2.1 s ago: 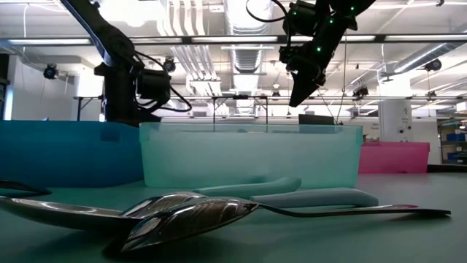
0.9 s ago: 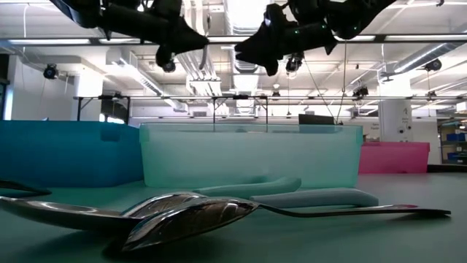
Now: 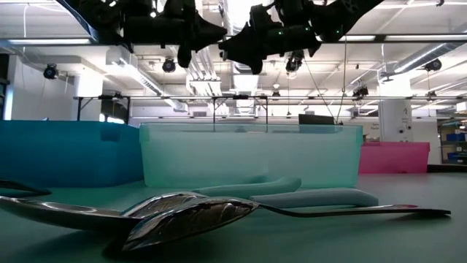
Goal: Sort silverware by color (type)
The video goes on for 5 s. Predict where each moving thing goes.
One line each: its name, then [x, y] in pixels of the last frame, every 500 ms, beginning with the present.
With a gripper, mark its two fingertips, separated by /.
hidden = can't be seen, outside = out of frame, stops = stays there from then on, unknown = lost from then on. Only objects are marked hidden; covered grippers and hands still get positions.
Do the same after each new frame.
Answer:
spoon with light blue handle: [225, 39] [227, 43] [228, 47] [242, 55] [255, 63] [259, 87] [251, 136] [244, 175] stops
robot's left gripper: [226, 34]/[227, 33] [227, 35]/[228, 33] [225, 45]/[226, 37] [193, 65]/[193, 56] [177, 70]/[178, 60] [153, 53]/[150, 37] [1, 9]/outside outside outside outside outside
robot's right gripper: [222, 47]/[223, 54] [220, 49]/[220, 51] [233, 67]/[233, 69] [247, 54]/[247, 57] [263, 71]/[264, 73] [283, 102]/[286, 109] [296, 102]/[299, 114] [296, 102]/[299, 113] [287, 77]/[289, 92] [267, 16]/[267, 35] [268, 15]/[267, 32]

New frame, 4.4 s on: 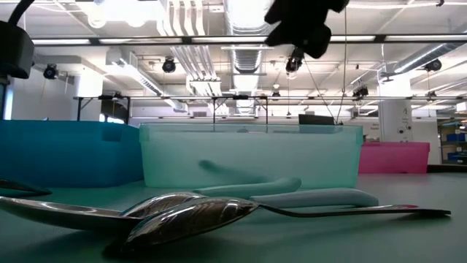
black plastic spoon: [20, 187] hidden hidden hidden hidden hidden hidden hidden [229, 20] [276, 55] hidden
robot's left gripper: outside outside [88, 7]/[88, 7] outside outside outside outside outside outside outside outside
robot's right gripper: [269, 22]/[269, 41] [269, 15]/[267, 32] [271, 47]/[271, 58] outside outside outside outside outside [193, 7]/[193, 7] [275, 58]/[275, 58] [336, 117]/[337, 117]

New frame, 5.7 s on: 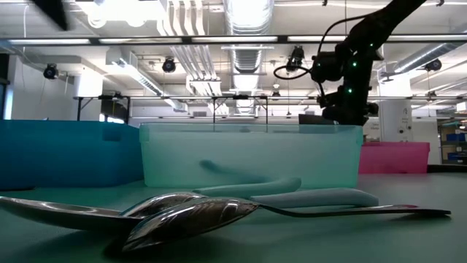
black plastic fork: [13, 188] [13, 188] [13, 188] [13, 188] [13, 184] hidden hidden hidden [16, 198] [56, 158] [123, 91]
robot's left gripper: [64, 29]/[63, 25] outside outside outside outside outside outside outside outside outside [82, 33]/[82, 33]
robot's right gripper: [348, 142]/[349, 142] [343, 143]/[348, 143] [332, 130]/[337, 131] [328, 116]/[334, 118] [327, 115]/[333, 118] [327, 115]/[333, 118] [327, 115]/[333, 118] [328, 115]/[332, 118] [328, 115]/[332, 118] [328, 115]/[332, 118] [301, 94]/[304, 101]

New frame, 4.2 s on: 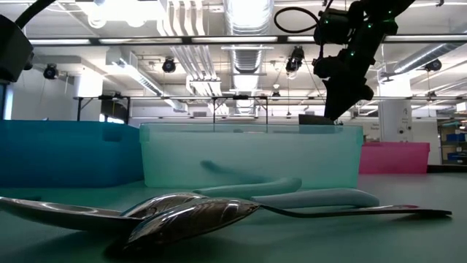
black plastic fork: [16, 198] [83, 131] [150, 64] [205, 23] [224, 18] [226, 32] [233, 118] hidden hidden hidden hidden
robot's left gripper: outside outside [155, 12]/[155, 12] [221, 5]/[221, 5] outside outside outside outside outside outside outside
robot's right gripper: [328, 115]/[332, 118] [326, 114]/[331, 117] [274, 59]/[275, 68] outside outside outside [241, 24]/[241, 24] [262, 50]/[262, 50] [275, 91]/[274, 97] [269, 139]/[266, 140] [263, 173]/[260, 172]

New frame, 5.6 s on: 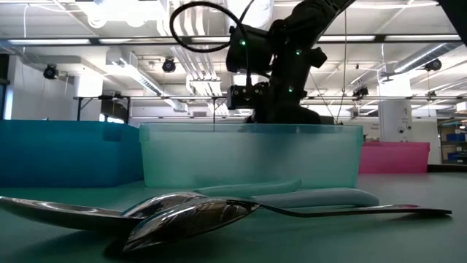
black plastic fork: hidden hidden hidden [277, 102] [327, 107] hidden hidden hidden hidden hidden hidden
robot's right gripper: [261, 175]/[258, 173] [266, 186]/[266, 186] [260, 143]/[260, 143] [299, 103]/[299, 103] [344, 120]/[344, 120] [368, 141]/[369, 140] [349, 121]/[352, 121] [333, 97]/[335, 98] [337, 90]/[338, 92] stops

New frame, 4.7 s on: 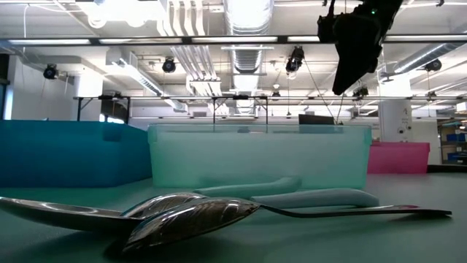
fork with light blue handle: hidden [38, 20] [127, 42] [221, 72] [244, 172] [247, 178] stops
robot's left gripper: outside outside [149, 18]/[148, 17] [231, 83]/[231, 83] [226, 96]/[227, 96] [222, 106]/[220, 107] [223, 92]/[220, 90] [219, 92]/[218, 90] stops
robot's right gripper: [336, 90]/[338, 92] [336, 91]/[338, 93] [342, 99]/[343, 100] [355, 116]/[355, 116] [371, 110]/[370, 112] [456, 86]/[453, 91] outside outside outside outside outside

